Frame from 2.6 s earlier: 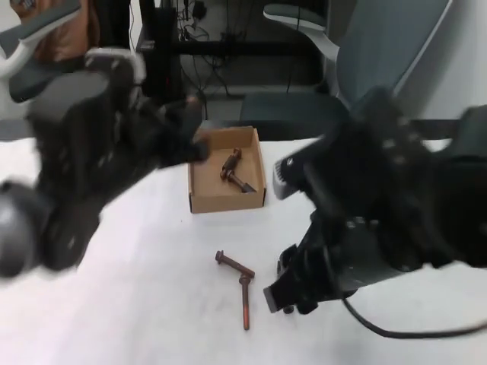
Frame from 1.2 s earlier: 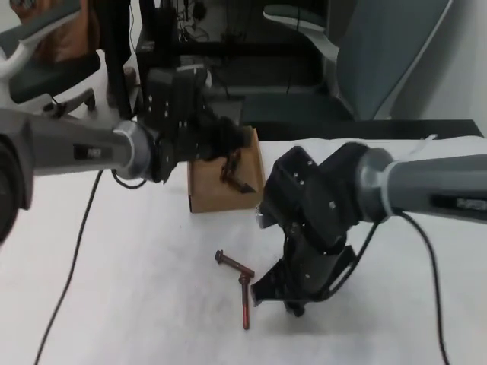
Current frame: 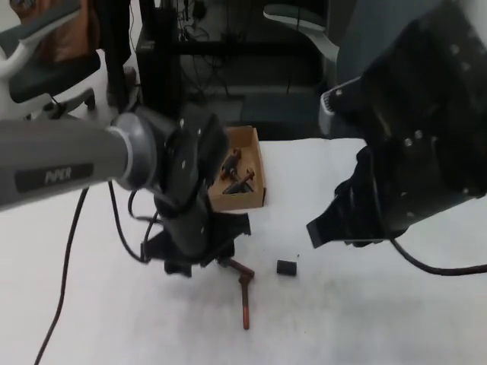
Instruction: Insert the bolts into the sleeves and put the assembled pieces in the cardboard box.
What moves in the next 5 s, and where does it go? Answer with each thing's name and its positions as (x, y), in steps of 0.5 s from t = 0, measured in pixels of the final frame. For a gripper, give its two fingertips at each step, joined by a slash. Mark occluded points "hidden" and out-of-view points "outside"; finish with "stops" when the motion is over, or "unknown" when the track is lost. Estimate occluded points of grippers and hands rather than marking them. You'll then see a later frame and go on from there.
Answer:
rusty brown bolt: (234, 265) (234, 265) (236, 263) (238, 259) (240, 256) (241, 255) (247, 251) (253, 247) (262, 242) (271, 236) (271, 236)
left gripper: (178, 271)/(226, 256) (196, 278)/(235, 252) (222, 267)/(238, 256) (200, 218)/(216, 208) (185, 198)/(205, 185) (197, 273)/(232, 245) (205, 252)/(233, 231) (214, 230)/(235, 217) (211, 174)/(227, 166) (208, 150)/(227, 142) (240, 202)/(258, 199)
right gripper: (341, 201)/(337, 189) (345, 198)/(342, 186) (348, 193)/(345, 182) (335, 240)/(333, 229) (323, 276)/(322, 265) (317, 271)/(315, 259) (314, 264)/(312, 250) (311, 257)/(309, 241) (310, 257)/(307, 241) (314, 263)/(310, 247) (313, 261)/(309, 244)

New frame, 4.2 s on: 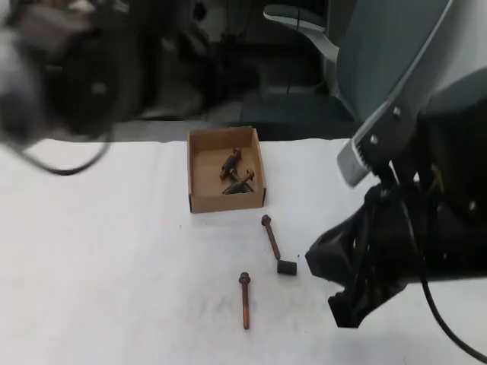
rusty brown bolt: (271, 236) (271, 236) (271, 236) (271, 236) (271, 236) (263, 212) (253, 181) (202, 93) (208, 150) (225, 181) (217, 192)
black sleeve: hidden hidden hidden hidden hidden hidden hidden hidden (271, 200) (213, 294) (224, 268)
left gripper: (190, 95)/(208, 85) (221, 186)/(240, 179) (253, 213)/(270, 212) (255, 221)/(269, 220) (257, 229)/(269, 227) (251, 200)/(264, 198) (244, 162)/(258, 160) (192, 61)/(205, 67) (201, 100)/(216, 116) (219, 133)/(236, 152) (212, 140)/(227, 160)
right gripper: (312, 270)/(308, 255) (315, 259)/(311, 241) (311, 263)/(308, 246) (301, 250)/(298, 232) (291, 238)/(288, 218) (302, 211)/(299, 189) (317, 180)/(315, 156) (323, 201)/(323, 181) (261, 211)/(275, 197) (205, 312)/(215, 284) (214, 282)/(228, 256)

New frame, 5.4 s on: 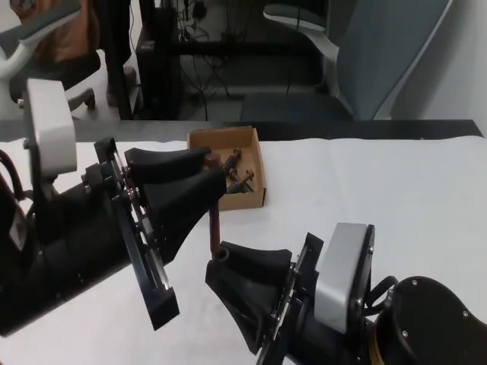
rusty brown bolt: (214, 205) (217, 208) (223, 215) (230, 222) (236, 230) (237, 228) (229, 208) (221, 189) (215, 191) hidden (215, 191)
black sleeve: (221, 258) (218, 252) (224, 241) (229, 230) (235, 227) (236, 221) (229, 202) (222, 183) (228, 189) hidden hidden
left gripper: (208, 154)/(223, 176) (211, 156)/(226, 179) (220, 178)/(241, 219) (229, 200)/(256, 259) (209, 179)/(231, 225) (184, 168)/(200, 192) (181, 215)/(199, 236) (178, 261)/(198, 280) (219, 265)/(247, 287) (266, 227)/(280, 265) (284, 232)/(279, 273)
right gripper: (209, 271)/(224, 246) (206, 265)/(224, 241) (212, 257)/(229, 232) (217, 248)/(234, 224) (225, 240)/(241, 219) (229, 225)/(242, 208) (225, 203)/(235, 183) (220, 181)/(229, 159) (240, 138)/(234, 113) (303, 32)/(300, 15) (318, 93)/(320, 76)

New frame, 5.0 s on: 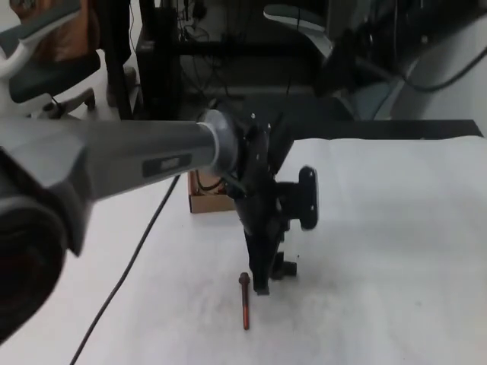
black sleeve: (287, 268) (291, 269) (266, 207) (221, 193) (180, 235) (157, 263) (157, 275) (175, 271) (188, 268) (203, 275) (214, 288)
red-tipped rusty bolt: (245, 300) (245, 300) (245, 300) (245, 300) (245, 300) (243, 275) (240, 213) (207, 209) (202, 202) (213, 213) (212, 219)
left gripper: (284, 232)/(279, 273) (294, 249)/(292, 274) (261, 197)/(264, 214) (217, 196)/(222, 215) (182, 245)/(188, 265) (161, 273)/(167, 293) (161, 284)/(167, 304) (179, 283)/(186, 301) (191, 281)/(199, 298) (207, 286)/(214, 302) (219, 298)/(226, 314)
right gripper: (318, 93)/(320, 76) (348, 112)/(347, 97) (380, 158)/(379, 139) (336, 232)/(330, 211) (269, 270)/(270, 256) (237, 247)/(249, 241) (230, 178)/(243, 173) (197, 184)/(213, 173) (193, 176)/(211, 163) (203, 186)/(222, 173) (202, 192)/(221, 179)

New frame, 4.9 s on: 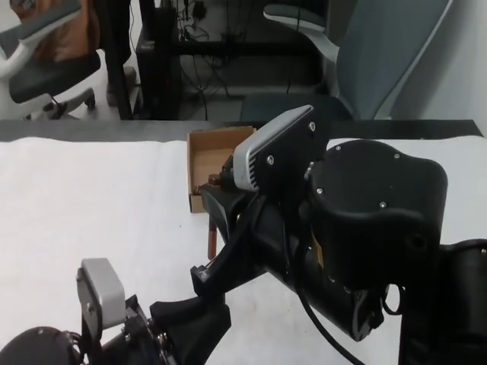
black sleeve: (215, 287) (210, 289) (209, 287) (209, 275) (213, 270) (220, 186) (225, 131) (220, 173) (218, 178) stops
red-tipped rusty bolt: (213, 217) (209, 224) (209, 230) (207, 252) (212, 266) (219, 184) (225, 130) (219, 175) (215, 181) stops
left gripper: (220, 298)/(228, 314) (213, 297)/(221, 313) (212, 295)/(221, 313) (209, 280)/(218, 298) (215, 274)/(225, 290) (218, 189)/(228, 201) (222, 132)/(230, 141) (227, 160)/(230, 183) (190, 91)/(197, 115) outside (2, 188)/(10, 202)
right gripper: (203, 191)/(222, 178) (199, 197)/(218, 183) (199, 203)/(218, 188) (196, 232)/(217, 214) (171, 153)/(229, 149) (249, 191)/(313, 172) (333, 253)/(393, 215) (333, 254)/(393, 216) (412, 206)/(435, 183) outside outside

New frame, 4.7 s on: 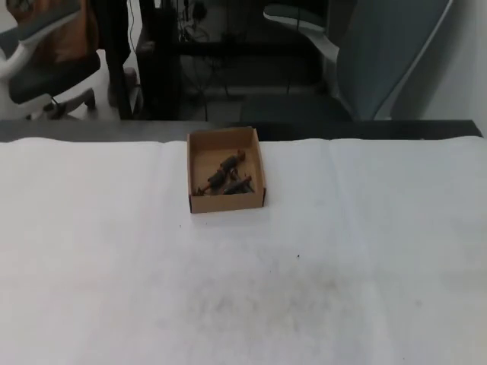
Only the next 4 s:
left gripper: outside (2, 188)/(10, 202) (9, 183)/(19, 197) (33, 189)/(46, 201) (48, 208)/(60, 219) (65, 257)/(75, 266) (77, 292)/(86, 299) (74, 272)/(84, 279) (74, 272)/(84, 279)
right gripper: outside outside outside outside (468, 292)/(472, 278) (462, 316)/(465, 302) (458, 335)/(459, 320) stops

